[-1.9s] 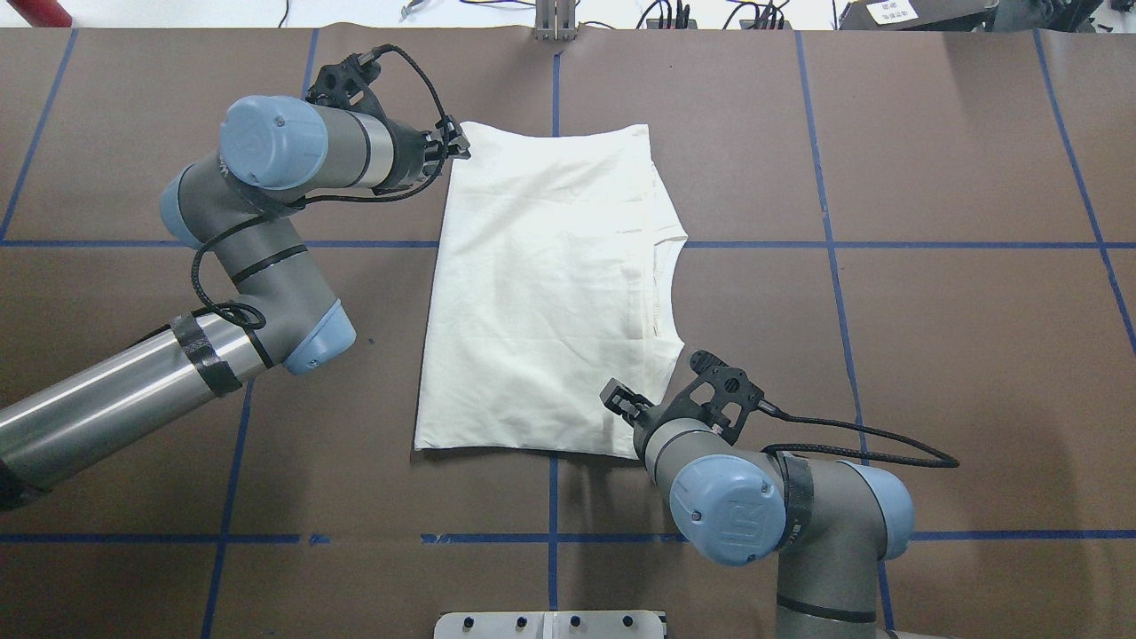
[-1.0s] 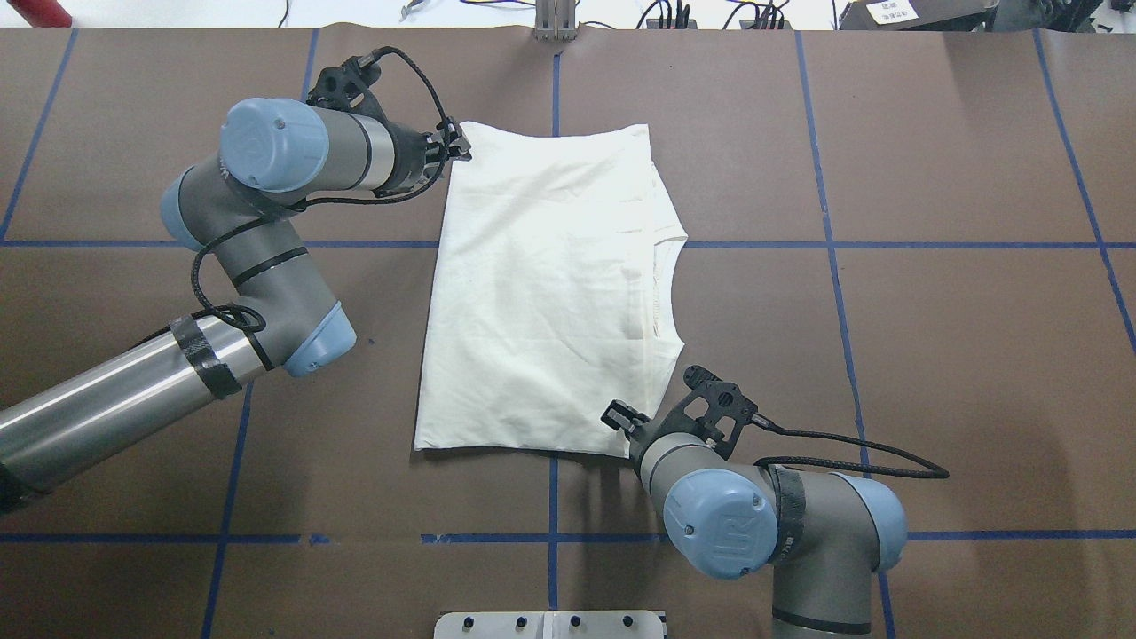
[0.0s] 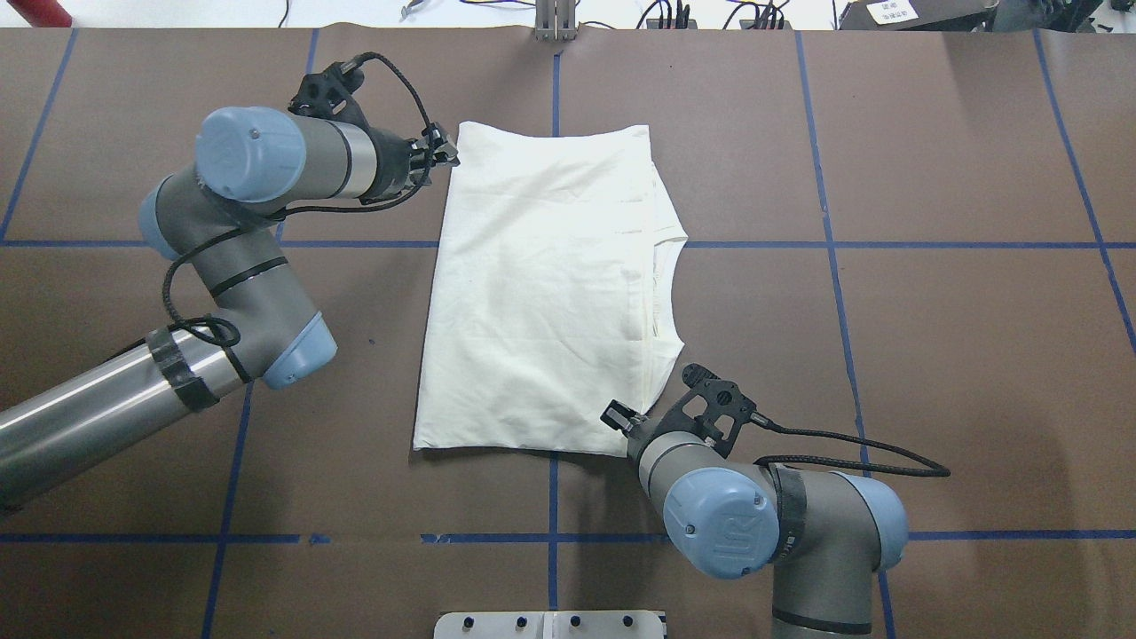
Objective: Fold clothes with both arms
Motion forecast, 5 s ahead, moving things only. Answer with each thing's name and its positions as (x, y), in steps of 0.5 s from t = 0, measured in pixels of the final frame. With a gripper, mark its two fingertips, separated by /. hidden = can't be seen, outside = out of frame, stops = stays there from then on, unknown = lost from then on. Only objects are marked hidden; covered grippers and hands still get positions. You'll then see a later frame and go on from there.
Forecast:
white T-shirt: (547, 295) (551, 299) (554, 302) (554, 302) (554, 302) (557, 306) (559, 305) (559, 296) (562, 279) (563, 270) (563, 267)
robot's left gripper: (429, 178)/(454, 160) (393, 288)/(417, 267) (398, 412)/(426, 390) (419, 447)/(448, 427) (419, 451)/(445, 434) (439, 441)/(439, 440) (454, 452)/(455, 451) (456, 352)/(457, 351) (437, 249)/(438, 248) (447, 203)/(448, 202) (449, 186)/(451, 185)
robot's right gripper: (633, 420)/(636, 422) (638, 418)/(640, 420) (646, 421)/(648, 422) (645, 421)/(647, 423) (645, 421)/(648, 423) (645, 421)/(648, 422) (665, 435)/(668, 437) (649, 353)/(651, 355) (650, 272)/(652, 274) (647, 239)/(649, 240) (652, 237)/(653, 239)

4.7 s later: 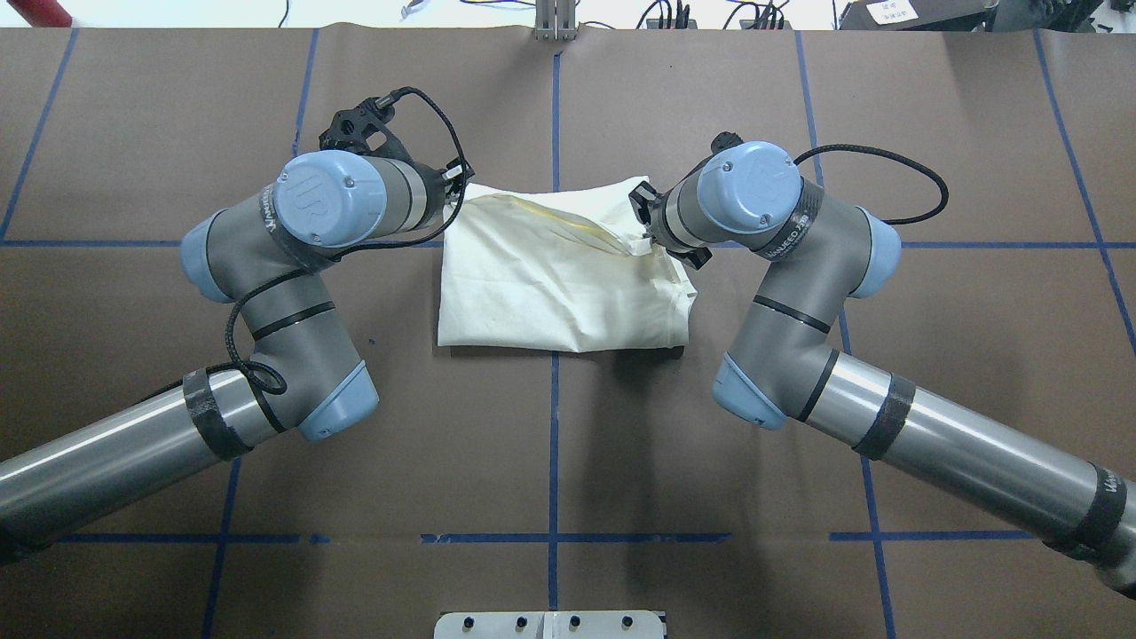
robot's left gripper: (450, 195)/(451, 195) (441, 183)/(455, 175) (426, 191)/(450, 178) (451, 195)/(456, 193) (478, 216)/(478, 216) (470, 208)/(470, 208) (453, 175)/(453, 174) (414, 129)/(415, 129) (315, 115)/(315, 115) (102, 64)/(103, 64) outside
robot's right gripper: (649, 236)/(651, 238) (652, 236)/(655, 240) (633, 212)/(661, 234) (611, 206)/(661, 245) (624, 256)/(646, 271) (644, 234)/(644, 234) (658, 203)/(658, 203) (705, 156)/(705, 156) (848, 139)/(848, 139) (1082, 114)/(1082, 114) outside

